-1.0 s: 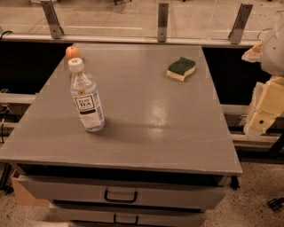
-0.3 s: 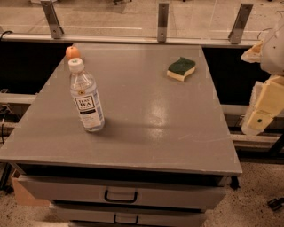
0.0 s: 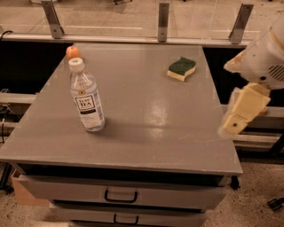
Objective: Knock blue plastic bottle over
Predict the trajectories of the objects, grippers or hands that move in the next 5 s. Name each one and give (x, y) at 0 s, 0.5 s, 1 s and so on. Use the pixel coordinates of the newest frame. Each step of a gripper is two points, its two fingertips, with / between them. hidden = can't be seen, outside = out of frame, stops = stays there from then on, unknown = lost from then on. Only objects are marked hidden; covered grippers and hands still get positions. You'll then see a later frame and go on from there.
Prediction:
clear plastic tea bottle: (87, 97) (87, 97) (87, 97) (87, 97) (87, 97) (87, 97) (87, 91) (88, 83) (89, 75) (100, 69) (116, 71)
robot gripper with yellow fingers: (223, 134)/(225, 67) (166, 134)/(178, 68) (144, 134)/(161, 70) (131, 133)/(150, 72) (103, 128)/(124, 75) (75, 124)/(98, 79) (67, 113)/(88, 78) (71, 98)/(87, 74) (74, 83)/(85, 70) (88, 78)/(95, 66) (106, 82)/(111, 67)

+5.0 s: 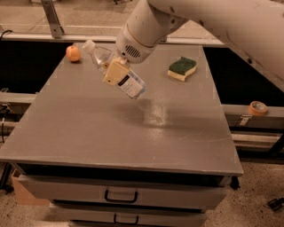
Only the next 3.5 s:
clear plastic tea bottle: (116, 71) (126, 81) (130, 91) (131, 96) (129, 95) stops
robot gripper with yellow fingers: (106, 82)/(111, 67) (118, 91)/(122, 76) (121, 101)/(125, 83) (121, 109)/(126, 86) (117, 116)/(125, 82) (116, 118)/(126, 77) (121, 112)/(133, 71) (157, 87)/(170, 45)

